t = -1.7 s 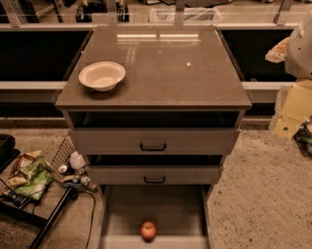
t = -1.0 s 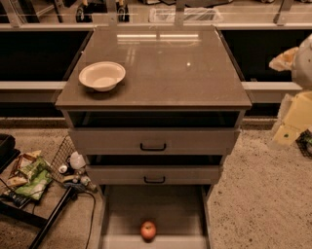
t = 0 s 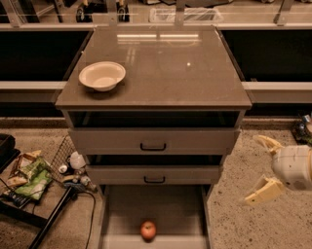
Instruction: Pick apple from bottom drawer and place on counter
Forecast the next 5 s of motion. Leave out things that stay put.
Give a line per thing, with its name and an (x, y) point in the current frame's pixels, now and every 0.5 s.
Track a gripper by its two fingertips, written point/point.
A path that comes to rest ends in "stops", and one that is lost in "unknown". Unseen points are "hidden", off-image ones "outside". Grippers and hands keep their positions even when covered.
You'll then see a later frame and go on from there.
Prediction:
robot gripper with yellow fingers: (241, 202)/(253, 138) (234, 205)/(248, 143) (226, 208)/(243, 149) (207, 217)/(222, 164) (189, 224)/(203, 176) (182, 231)/(195, 184) (175, 237)/(186, 191) (164, 245)/(173, 202) (154, 247)/(158, 212) (153, 247)/(157, 212) (151, 247)/(155, 211)

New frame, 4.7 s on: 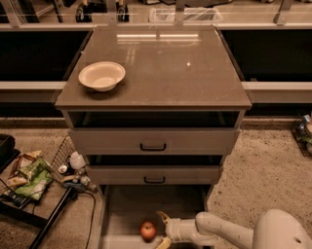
red apple: (148, 230) (148, 230) (148, 230) (148, 230) (148, 230) (148, 230) (148, 230) (148, 230) (147, 233) (150, 238) (154, 242)
robot gripper with yellow fingers: (153, 247)/(157, 212) (149, 247)/(154, 210) (146, 247)/(150, 208) (143, 247)/(148, 205) (145, 246)/(148, 204) (147, 247)/(151, 207) (149, 247)/(151, 210) (145, 247)/(147, 214) (141, 243)/(141, 222) (148, 245)/(143, 227) (156, 247)/(145, 232)

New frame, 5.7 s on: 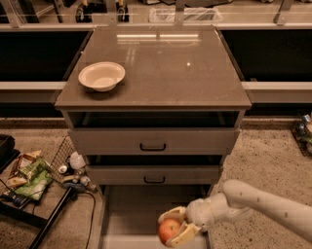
red apple: (170, 231) (186, 188) (191, 144) (164, 116) (123, 97) (116, 86) (127, 80) (143, 73) (160, 67) (171, 62) (170, 63)
robot gripper with yellow fingers: (167, 244)/(159, 220) (182, 198)/(175, 174) (186, 152)/(181, 129) (154, 121)/(156, 100) (108, 101)/(118, 82) (100, 89)/(114, 71) (110, 82)/(123, 67) (128, 73)/(139, 61) (146, 65)/(156, 56) (157, 59)/(167, 53) (156, 60)/(166, 53)

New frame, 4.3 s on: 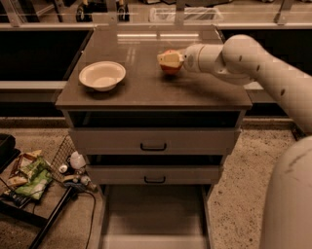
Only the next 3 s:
robot gripper with yellow fingers: (158, 59)/(167, 53) (156, 60)/(166, 53) (155, 60)/(165, 54) (152, 62)/(166, 53) (147, 65)/(169, 47) (153, 55)/(174, 34) (171, 43)/(188, 12)

